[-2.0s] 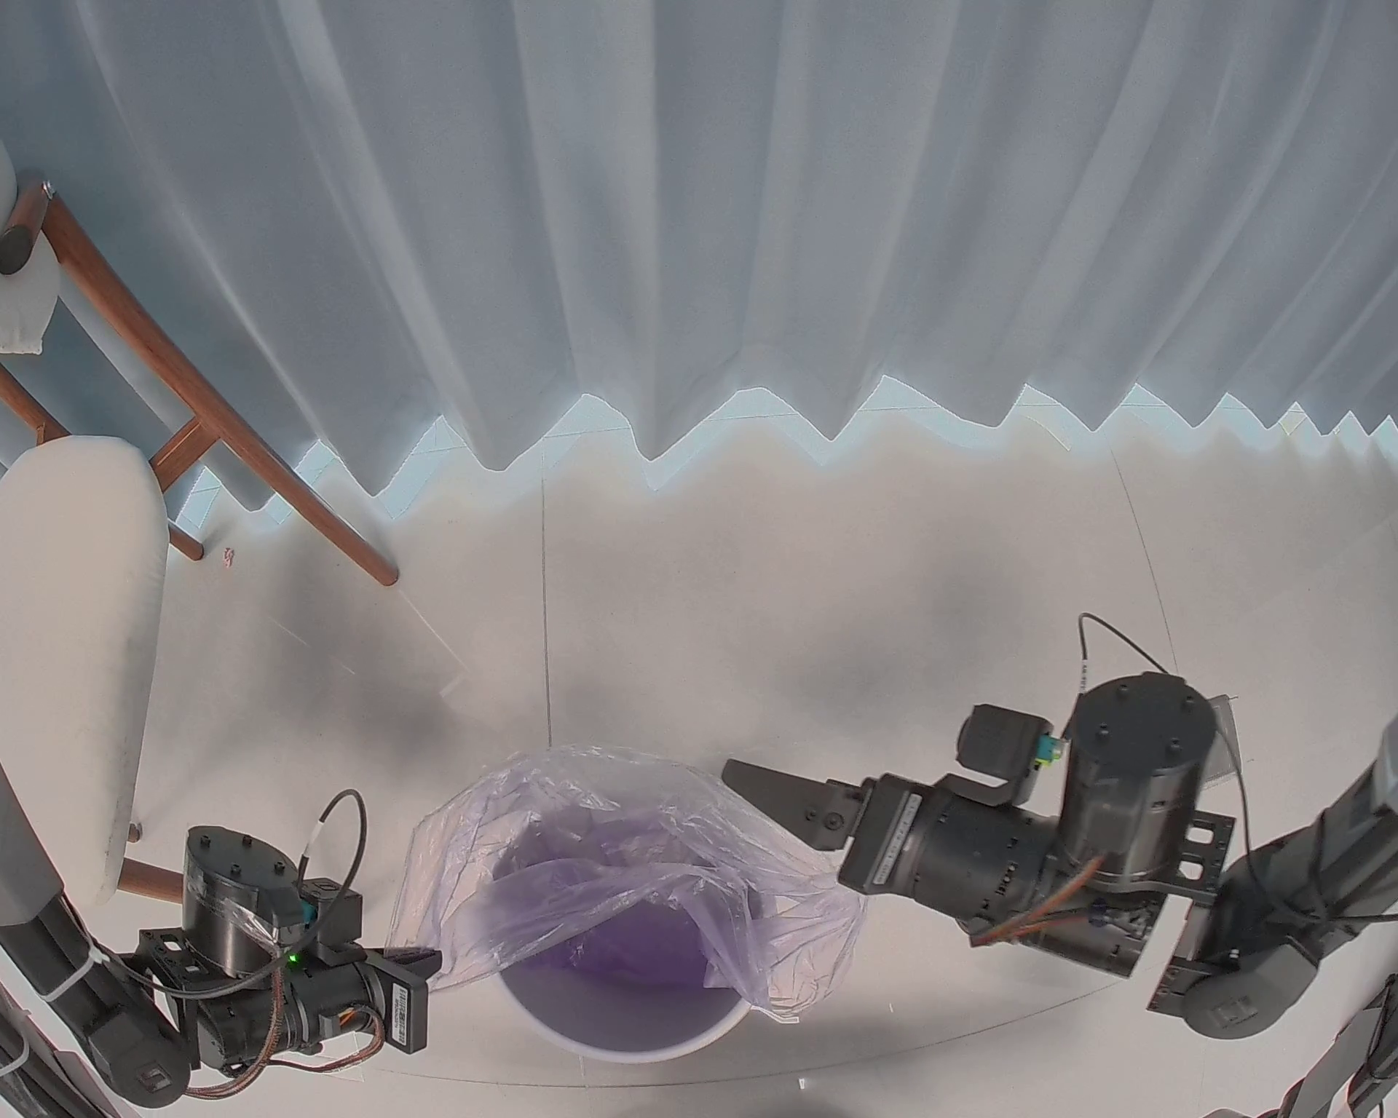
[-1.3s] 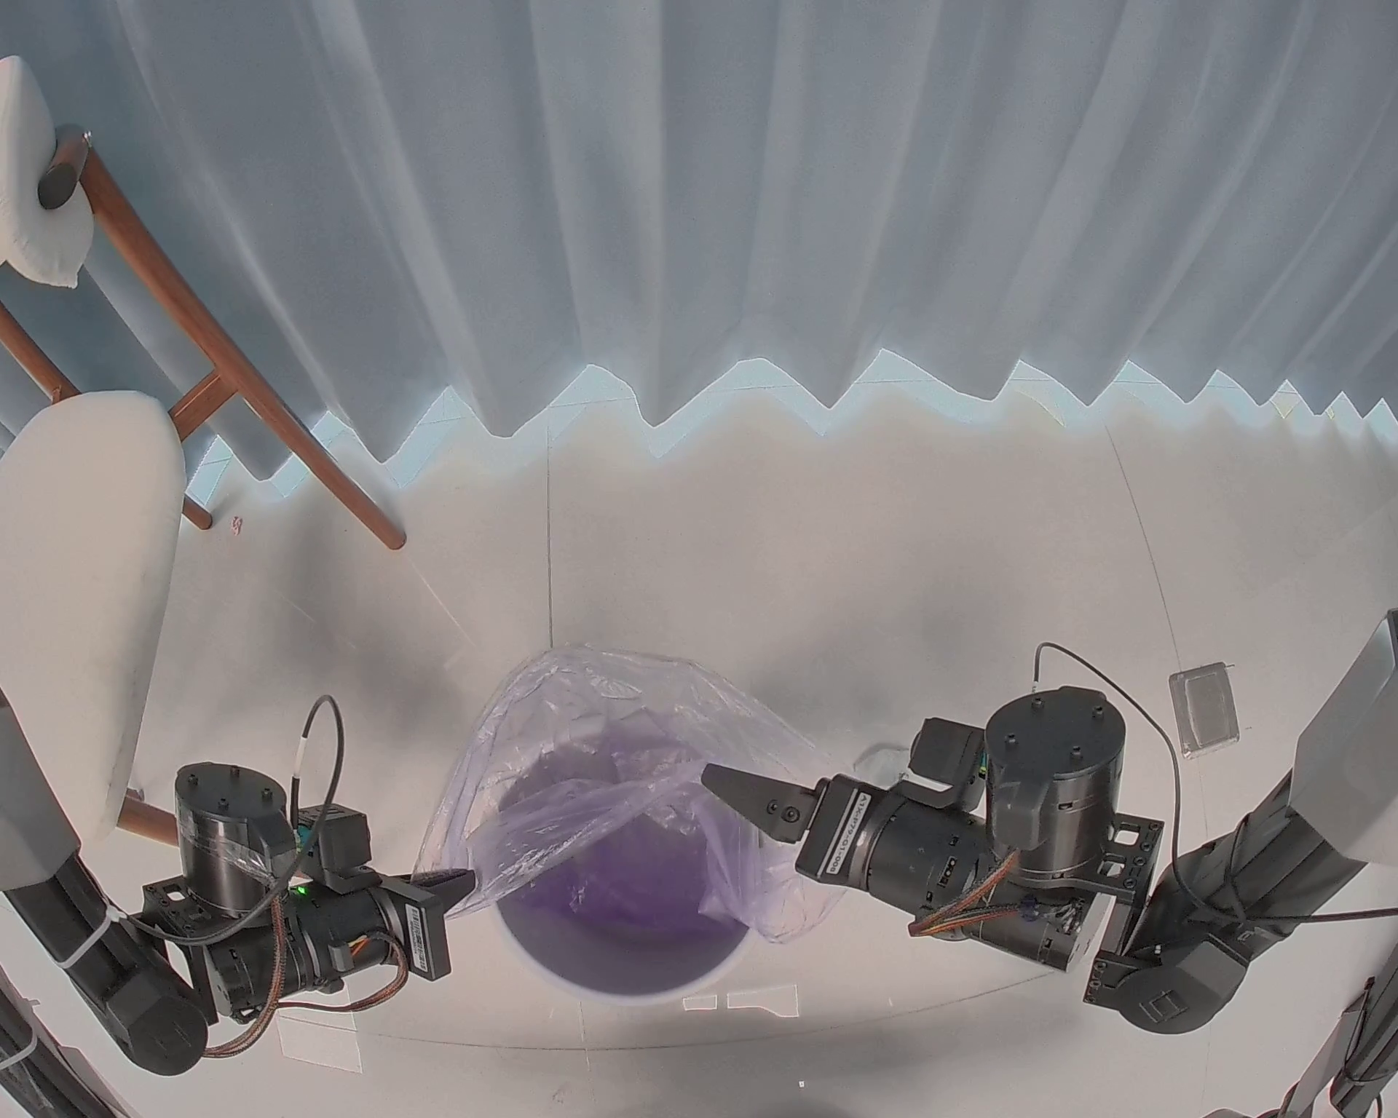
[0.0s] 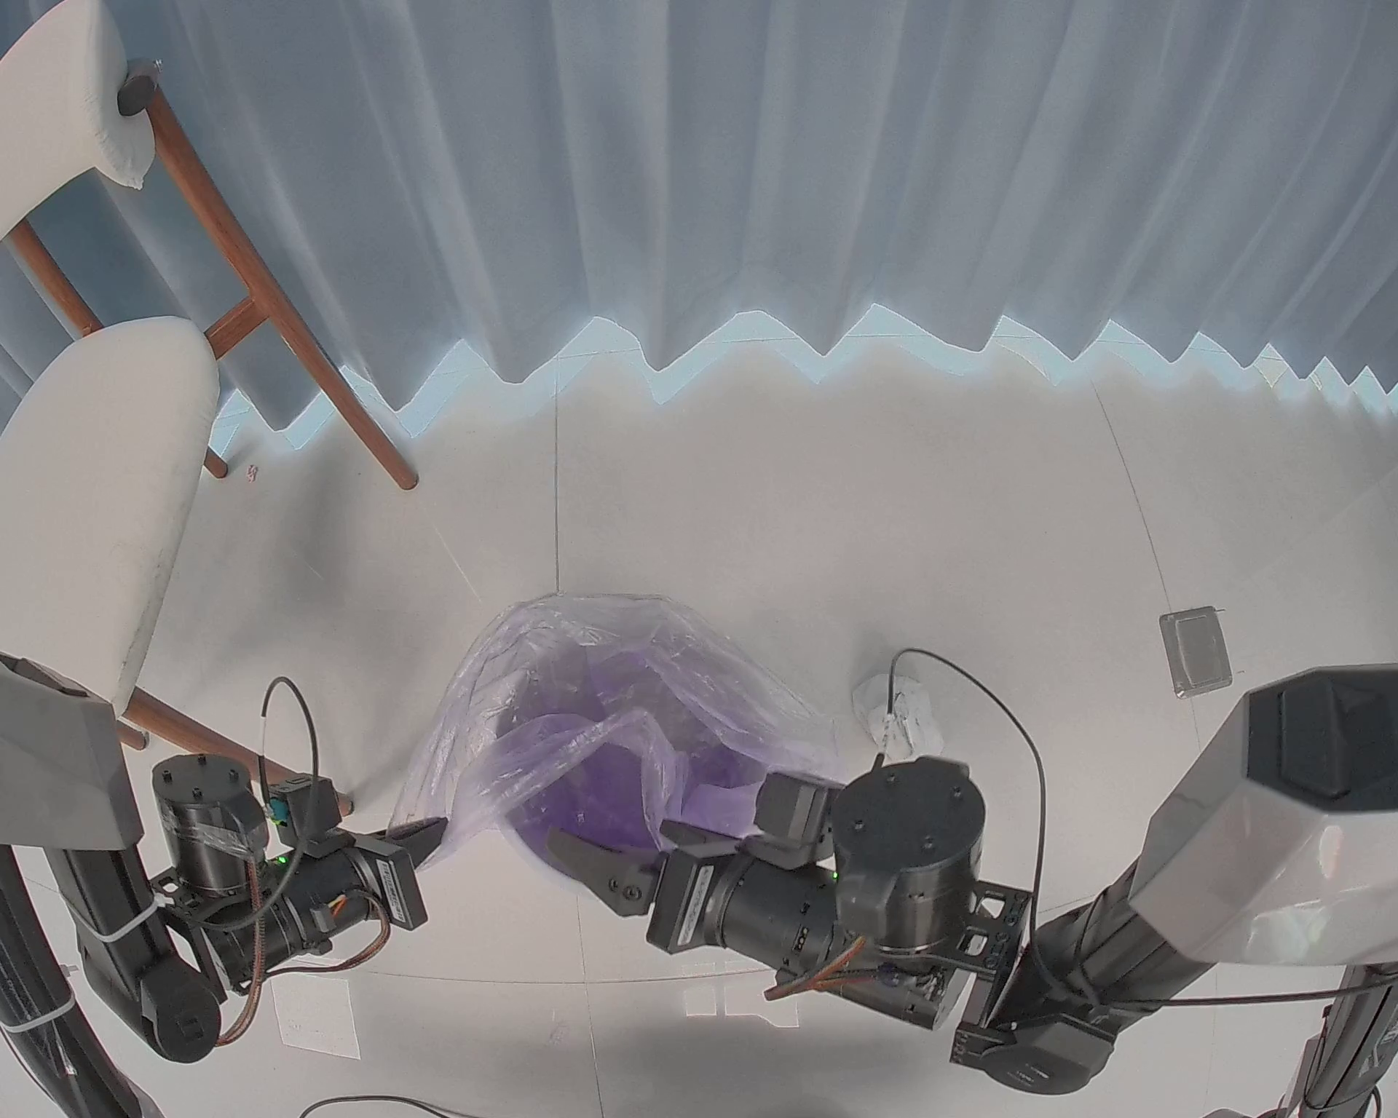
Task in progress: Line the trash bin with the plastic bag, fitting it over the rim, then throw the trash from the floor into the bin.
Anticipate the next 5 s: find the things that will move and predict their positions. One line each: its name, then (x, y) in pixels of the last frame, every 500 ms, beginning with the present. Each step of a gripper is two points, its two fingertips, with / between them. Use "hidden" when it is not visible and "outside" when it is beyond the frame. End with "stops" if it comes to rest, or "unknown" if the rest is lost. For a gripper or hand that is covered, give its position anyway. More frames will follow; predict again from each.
purple plastic bag: (612, 738) (605, 756) (599, 774) (594, 787) (594, 781) (594, 780) (592, 779) (598, 779) (595, 840) (601, 878) (602, 877)
robot's left gripper: (443, 828)/(447, 829) (389, 822)/(394, 822) (385, 861)/(389, 862) (389, 866)/(393, 866) (391, 867)/(395, 868) (384, 864)/(389, 866) (377, 857)/(381, 858) (387, 859)/(392, 861) (370, 883)/(374, 886) (377, 939)/(380, 942) (367, 925)/(370, 927)
robot's right gripper: (559, 837)/(670, 833) (634, 922)/(734, 920) (743, 923)/(835, 932) (750, 925)/(833, 928) (733, 878)/(804, 880) (790, 879)/(795, 880) (797, 888)/(888, 879) (748, 827)/(794, 827) (792, 928)/(797, 927) (795, 966)/(800, 965) (819, 911)/(824, 911)

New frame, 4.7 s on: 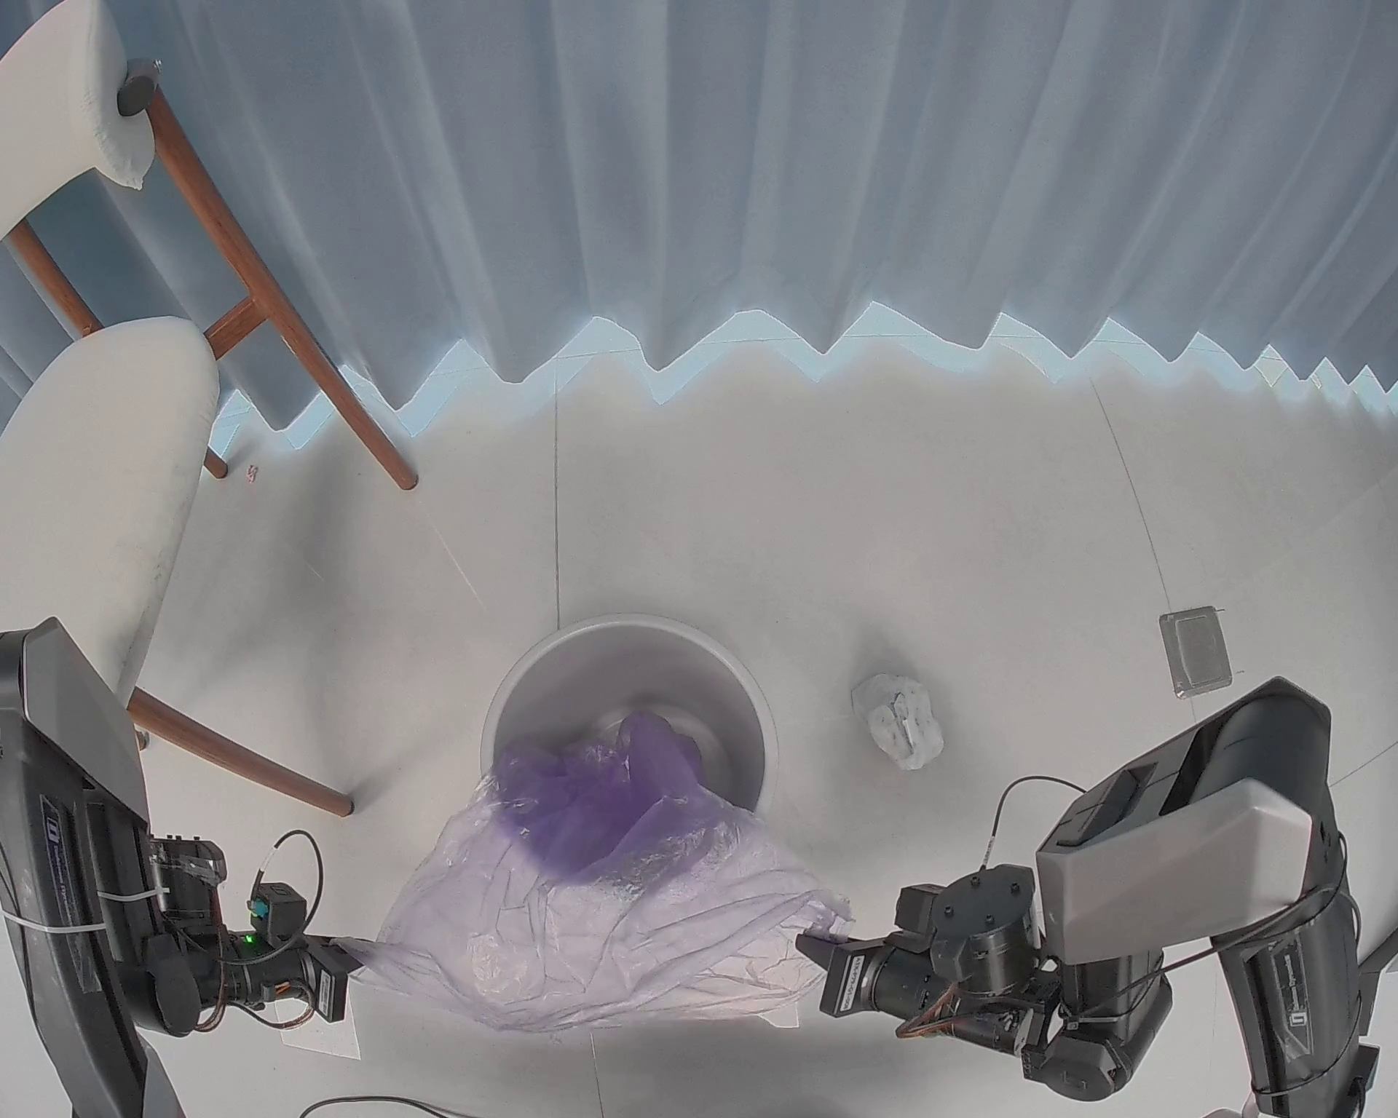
purple plastic bag: (603, 893) (602, 867) (601, 841) (603, 830) (596, 832) (607, 821) (614, 814) stops
robot's left gripper: (371, 948)/(375, 950) (367, 909)/(370, 912) (360, 880)/(363, 882) (356, 859)/(359, 861) (360, 868)/(364, 870) (373, 850)/(377, 851) (347, 833)/(408, 860) (335, 823)/(410, 875) (380, 819)/(452, 850) (483, 896)/(585, 897) (544, 975)/(648, 973)
robot's right gripper: (806, 945)/(811, 944) (817, 886)/(821, 885) (825, 818)/(830, 818) (823, 812)/(828, 812) (821, 808)/(826, 808) (819, 765)/(838, 769) (824, 826)/(907, 832) (842, 850)/(925, 851) (830, 856)/(912, 857) (824, 859)/(906, 864) (820, 870)/(903, 875)

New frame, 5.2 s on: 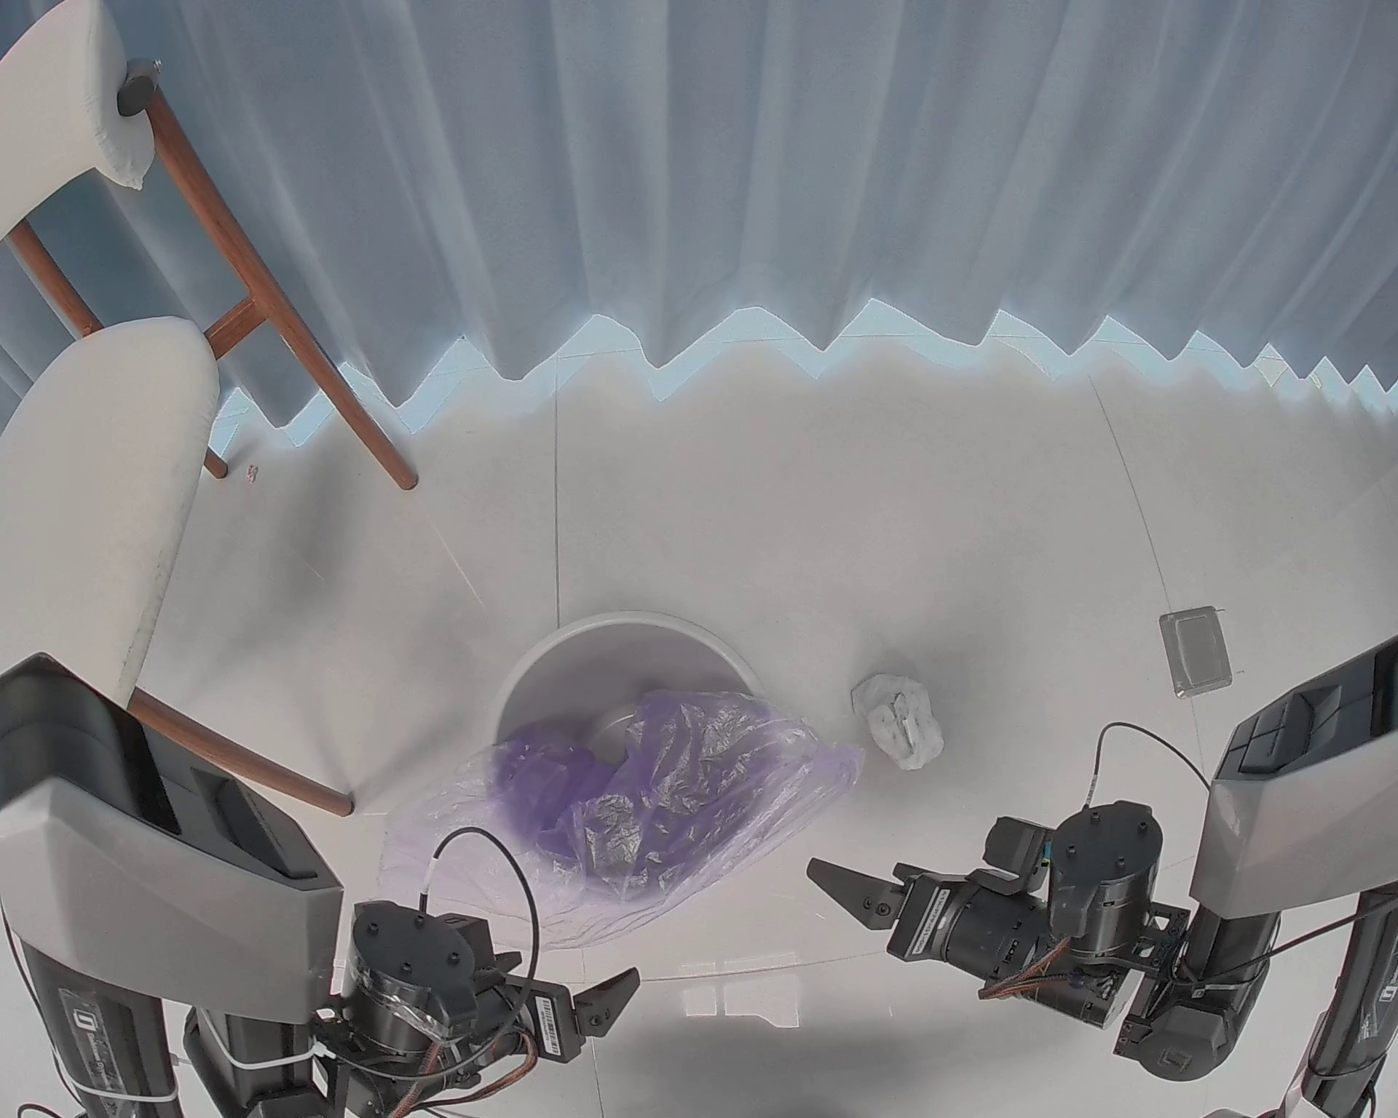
purple plastic bag: (618, 817) (618, 817) (618, 817) (618, 817) (618, 817) (618, 817) (620, 811) (622, 803) (626, 800) (678, 853) (717, 890)
robot's left gripper: (521, 961)/(632, 978) (491, 748)/(596, 732) (455, 769)/(433, 690) (508, 920)/(552, 893) (577, 942)/(610, 849) (604, 958)/(647, 870) (590, 931)/(627, 841) (607, 896)/(609, 892) (577, 863)/(580, 859) (577, 843)/(580, 840) (614, 803)/(617, 800)
robot's right gripper: (820, 872)/(902, 878) (821, 866)/(904, 872) (823, 853)/(905, 859) (821, 847)/(897, 865) (821, 838)/(896, 861) stops

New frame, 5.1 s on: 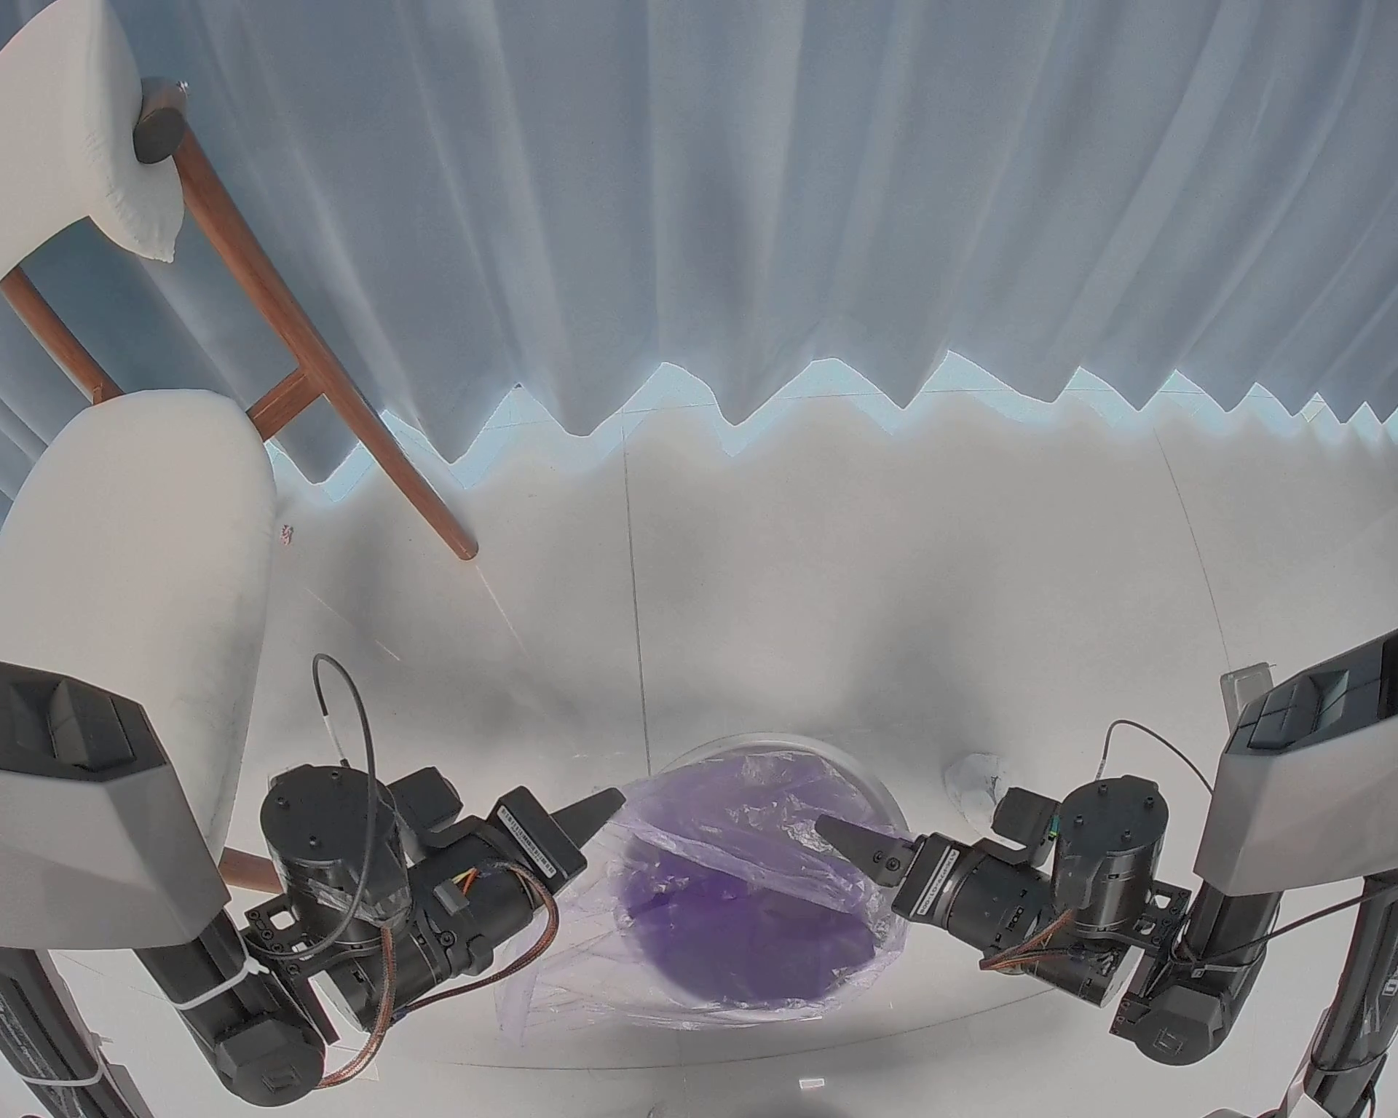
purple plastic bag: (723, 895) (673, 895) (605, 880) (606, 883) (604, 882) (608, 871) (610, 868) (612, 865) (613, 871) stops
robot's left gripper: (615, 803)/(618, 799) (612, 795)/(615, 792) (577, 683)/(580, 679) (566, 703)/(569, 701) (543, 698)/(545, 695) (528, 729)/(530, 725) (507, 703)/(508, 698) (512, 718)/(512, 713) (519, 732)/(520, 728) (526, 750)/(527, 746) (531, 759)/(533, 755)
robot's right gripper: (827, 829)/(901, 853) (826, 835)/(904, 852) (791, 907)/(890, 859) (710, 916)/(811, 846) (781, 836)/(787, 834) (781, 770)/(786, 770) (780, 729)/(784, 731) (785, 742)/(789, 743) (780, 770)/(784, 771) (769, 777)/(826, 799) (867, 786)/(914, 829)

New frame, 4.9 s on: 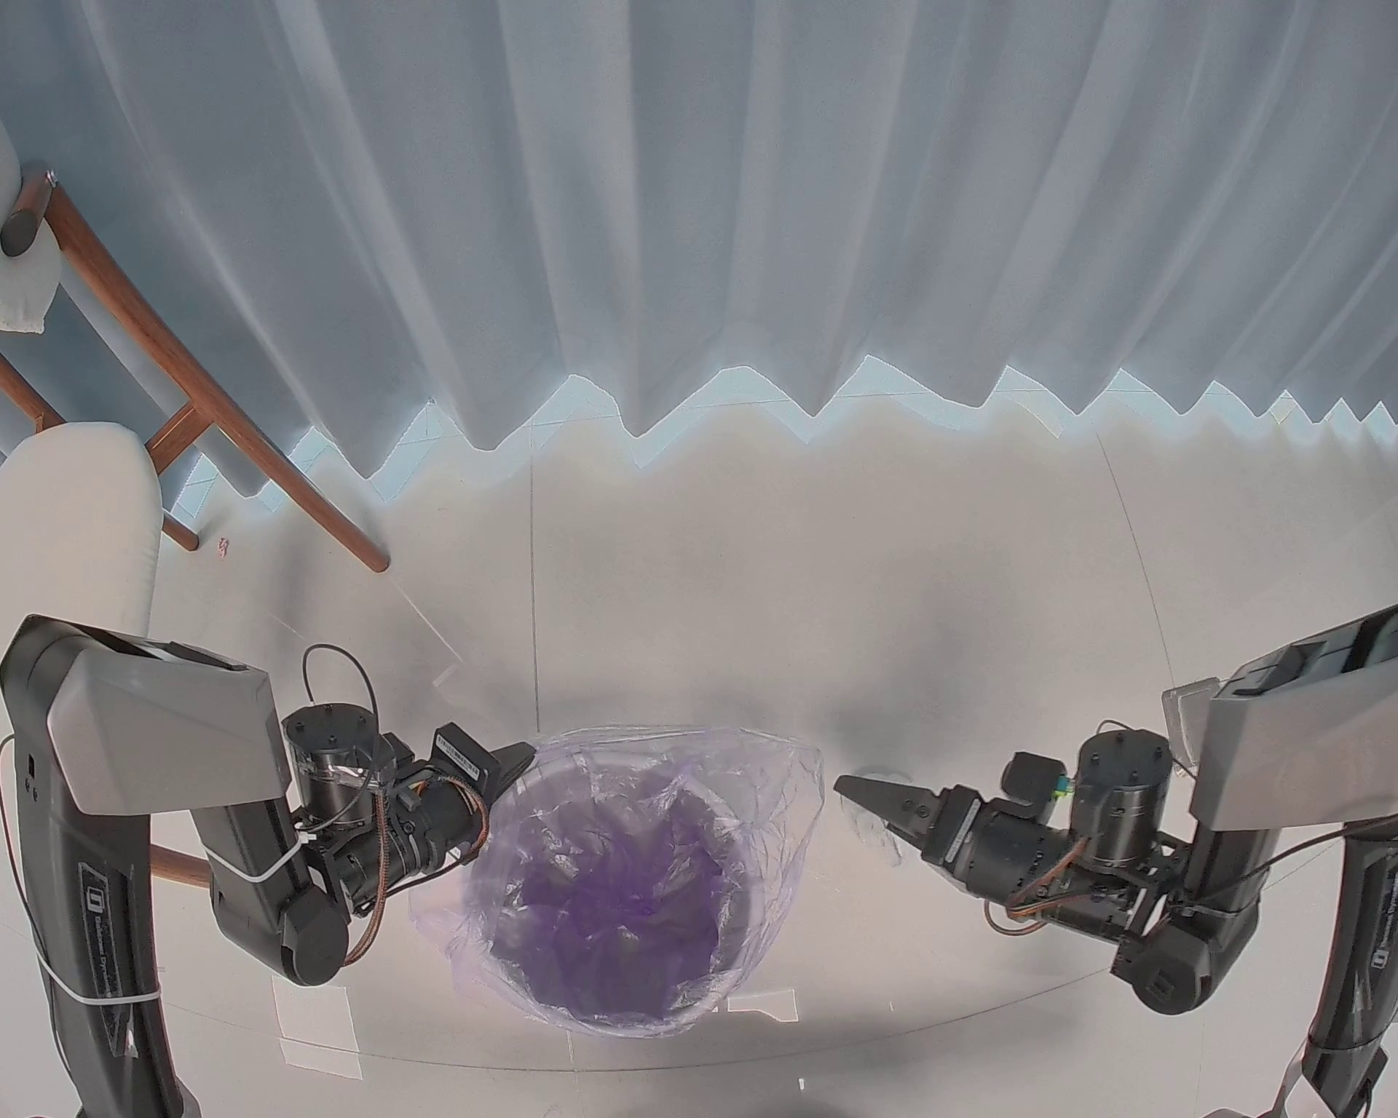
robot's left gripper: (530, 756)/(531, 752) (523, 749)/(524, 745) (463, 745)/(483, 660) (430, 775)/(489, 724) (462, 793)/(518, 736) (453, 885)/(532, 864) (437, 932)/(529, 918) (430, 892)/(521, 880) (450, 907)/(454, 907) (415, 902)/(420, 901) (424, 890)/(428, 889)
robot's right gripper: (844, 792)/(895, 832) (904, 757)/(947, 802) (906, 760)/(948, 804) (897, 776)/(942, 819) (892, 786)/(938, 828) (891, 819)/(942, 857) stops

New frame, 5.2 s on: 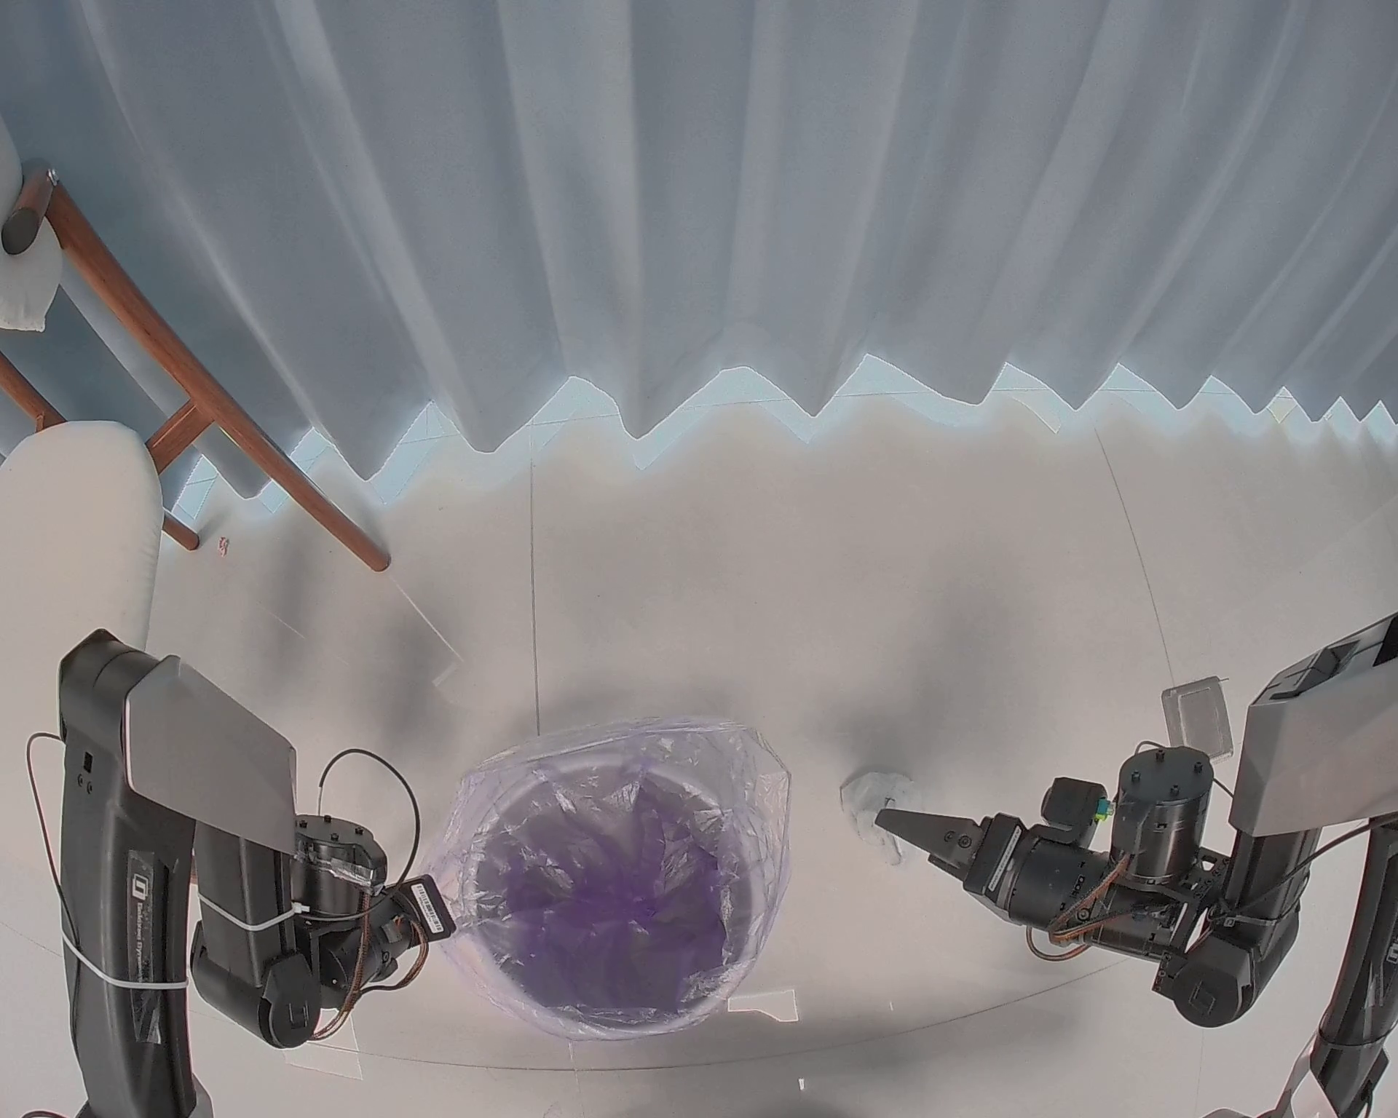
robot's left gripper: (423, 894)/(427, 893) (405, 913)/(438, 904) (367, 910)/(451, 875) (355, 724)/(423, 673) (138, 256)/(28, 141) (250, 349)/(171, 231) (129, 471)/(49, 358) (78, 447)/outside (84, 464)/outside (91, 479)/outside (94, 489)/outside
robot's right gripper: (886, 826)/(937, 864) (885, 829)/(936, 867) (884, 830)/(936, 868) (874, 832)/(924, 872) (911, 739)/(941, 789) (848, 787)/(921, 809) (761, 746)/(855, 733) (740, 746)/(827, 736) (775, 729)/(779, 729) (795, 722)/(799, 724) (794, 748)/(808, 753)

